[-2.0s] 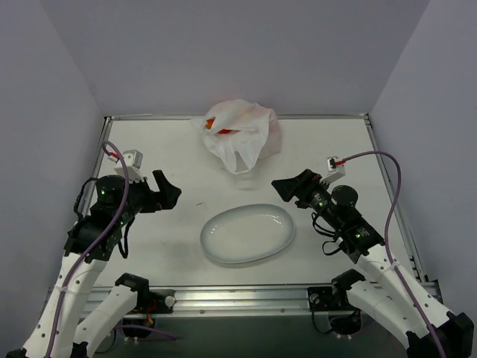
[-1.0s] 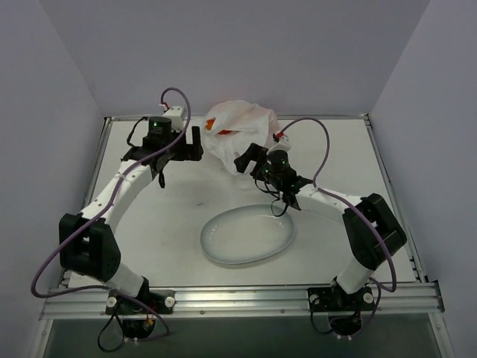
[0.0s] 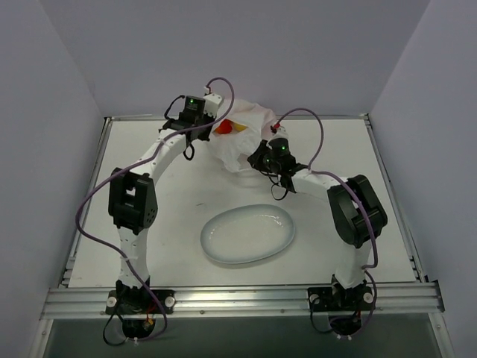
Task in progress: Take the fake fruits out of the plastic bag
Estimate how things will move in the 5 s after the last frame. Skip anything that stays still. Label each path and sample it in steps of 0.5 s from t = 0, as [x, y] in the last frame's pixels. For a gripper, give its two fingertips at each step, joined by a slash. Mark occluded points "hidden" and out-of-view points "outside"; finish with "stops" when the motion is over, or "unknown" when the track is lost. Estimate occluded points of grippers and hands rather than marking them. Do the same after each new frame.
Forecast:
white plastic bag: [241, 134] [251, 136] [262, 139] [267, 142] [265, 142] [255, 149] [253, 144] [250, 146] [242, 168] stops
yellow pear: [238, 126] hidden hidden hidden [250, 139] [253, 192] hidden hidden hidden hidden hidden
red-orange mango: [224, 128] [228, 134] [232, 141] hidden [236, 150] hidden hidden hidden hidden hidden hidden
orange: hidden hidden hidden hidden [227, 151] [226, 184] hidden hidden hidden hidden hidden
dark round fruit: hidden hidden hidden hidden hidden hidden [242, 152] [239, 154] [234, 169] hidden hidden
red apple: hidden hidden hidden hidden [266, 136] hidden [261, 154] [258, 155] [251, 169] stops
red fruit slice: hidden hidden hidden hidden [274, 133] hidden hidden [274, 148] hidden hidden hidden
robot's left gripper: [209, 128]/[209, 128] [218, 126]/[218, 126] [211, 147]/[234, 154] [243, 140]/[253, 147] [230, 131]/[230, 131] [205, 92]/[205, 92] [207, 108]/[207, 108] [201, 96]/[201, 96] [195, 138]/[195, 138] [172, 143]/[193, 139] [187, 163]/[209, 158]
robot's right gripper: [248, 158]/[248, 158] [282, 137]/[282, 137] [294, 151]/[294, 151] [293, 151]/[293, 151] [298, 138]/[298, 138] [304, 103]/[304, 103] [301, 118]/[301, 118] [302, 114]/[302, 114] [289, 146]/[289, 146] [287, 158]/[287, 158] [291, 152]/[291, 152]

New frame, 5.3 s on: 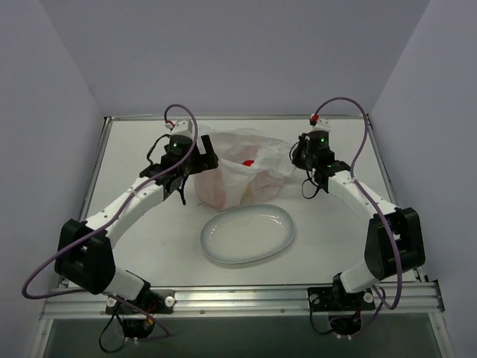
white plastic bag: [241, 168] [240, 168] [238, 172] [238, 178] [240, 182] [237, 180] [237, 180] [238, 179] [237, 181] stops
orange: hidden hidden [215, 181] [215, 184] [215, 190] [215, 188] [215, 188] [215, 188] [215, 188] [215, 187] hidden
robot's left gripper: [195, 161]/[217, 156] [208, 158]/[208, 158] [208, 167]/[208, 167] [207, 186]/[207, 186] [207, 199]/[207, 199] [207, 195]/[207, 195] [208, 194]/[208, 194] [208, 195]/[208, 195] [197, 198]/[215, 196] [192, 196]/[193, 196] [226, 177]/[235, 180]
robot's right gripper: [293, 154]/[293, 154] [287, 153]/[309, 158] [250, 166]/[275, 168] [278, 174]/[278, 174] [287, 192]/[287, 192] [275, 180]/[298, 181] [264, 181]/[265, 181] [254, 150]/[254, 150] [256, 157]/[256, 157] [255, 159]/[255, 159] [257, 160]/[257, 160]

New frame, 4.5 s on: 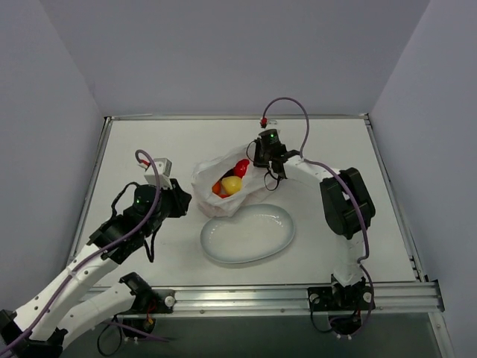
white plastic bag: [233, 181] [234, 181] [233, 180] [233, 180] [233, 179] [233, 179] [233, 180] [235, 180] [241, 180] [246, 179] [245, 169]
yellow pear: [232, 184] [232, 184] [232, 184] [232, 185] [232, 185] [232, 185] [234, 184] [235, 184] [235, 184] [236, 184] [239, 174]
dark round fruit: [230, 175] hidden hidden [227, 173] [227, 173] [226, 171] [227, 172] [228, 171] [229, 171] hidden [231, 154]
robot's left gripper: [191, 196]/[193, 196] [227, 177]/[236, 180] [215, 161]/[234, 169] [214, 163]/[214, 163] [217, 164]/[217, 164] [222, 165]/[222, 165] [220, 160]/[220, 160] [222, 165]/[222, 165] [225, 168]/[225, 168] [222, 178]/[222, 178] [225, 153]/[225, 153]
robot's right gripper: [254, 159]/[254, 159] [257, 160]/[257, 160] [258, 161]/[258, 161] [265, 172]/[265, 172] [273, 180]/[278, 180] [249, 174]/[263, 174] [270, 184]/[270, 184] [264, 183]/[281, 183] [247, 176]/[251, 176] [235, 184]/[252, 181] [236, 176]/[258, 175]

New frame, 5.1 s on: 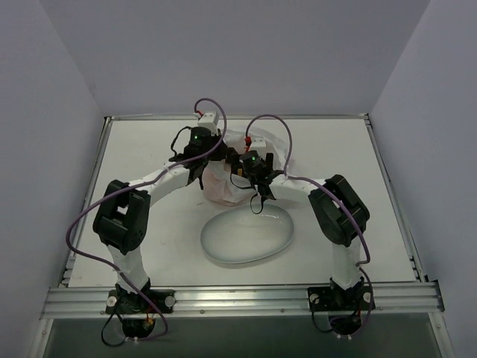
yellow pear: [240, 171] [242, 172] [249, 173] [244, 177] [236, 217] [231, 242] [240, 240] stops
robot's left gripper: [227, 145]/[227, 145] [224, 175]/[224, 175] [224, 172]/[224, 172] [223, 165]/[223, 165] [223, 162]/[223, 162] [221, 160]/[221, 160] [221, 161]/[221, 161] [213, 171]/[231, 171] [201, 196]/[221, 195] [212, 194]/[214, 194] [211, 199]/[211, 199]
robot's right gripper: [235, 172]/[258, 171] [237, 167]/[254, 168] [239, 167]/[256, 167] [235, 170]/[252, 167] [230, 236]/[245, 229] [226, 216]/[238, 210] [232, 178]/[236, 178] [230, 197]/[249, 194] [232, 194]/[242, 193] [229, 195]/[239, 194] [220, 183]/[232, 181]

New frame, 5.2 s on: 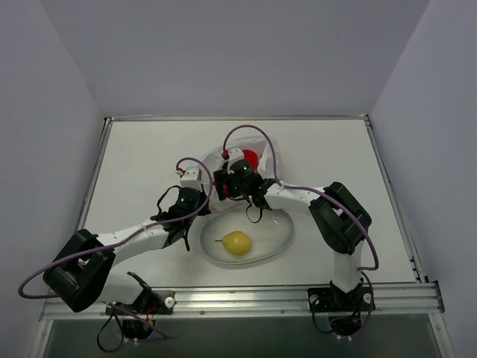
red-orange mango: [227, 189] [227, 185] [231, 179] [241, 194] [263, 223] [262, 217] [261, 228] [269, 222] [264, 225] [269, 224] [272, 225]
orange: [216, 178] hidden [218, 175] [217, 173] [217, 172] [217, 173] [216, 175] [214, 174] [218, 177] [225, 179] [230, 189]
robot's left gripper: [210, 196]/[210, 196] [209, 195]/[209, 195] [209, 194]/[209, 194] [208, 192]/[208, 192] [208, 192]/[208, 192] [206, 195]/[206, 195] [202, 196]/[202, 196] [202, 195]/[202, 195] stops
robot's right gripper: [216, 190]/[231, 184] [214, 196]/[229, 186] [224, 182]/[235, 177] [231, 202]/[244, 196] [253, 233]/[270, 228] [230, 184]/[234, 183] [224, 178]/[229, 177] [205, 168]/[226, 170] [209, 166]/[225, 169] [214, 168]/[231, 169] [220, 183]/[237, 181]

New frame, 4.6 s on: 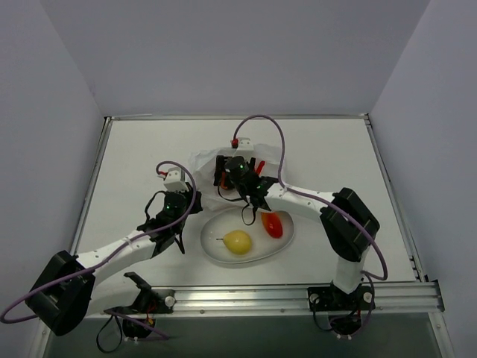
white plastic bag: [238, 175] [241, 183] [243, 187] [245, 188] [246, 188] [246, 187] [247, 185] [246, 183] [242, 180] stops
orange: [227, 180] [232, 192] [237, 207] [241, 216] [243, 217] [238, 214] [222, 223] [218, 227] stops
red apple: hidden hidden hidden [241, 185] [242, 185] [243, 185] [245, 182] [246, 179] stops
red fruit slice: [259, 169] hidden hidden hidden hidden [260, 182] [260, 180] stops
robot's right gripper: [216, 174]/[233, 174] [220, 189]/[238, 186] [222, 201]/[241, 195] [225, 206]/[245, 199] [231, 216]/[252, 208] [228, 214]/[242, 207] [211, 225]/[225, 218] [211, 220]/[228, 213] [220, 192]/[235, 190] [220, 190]/[233, 188] [218, 194]/[232, 190]

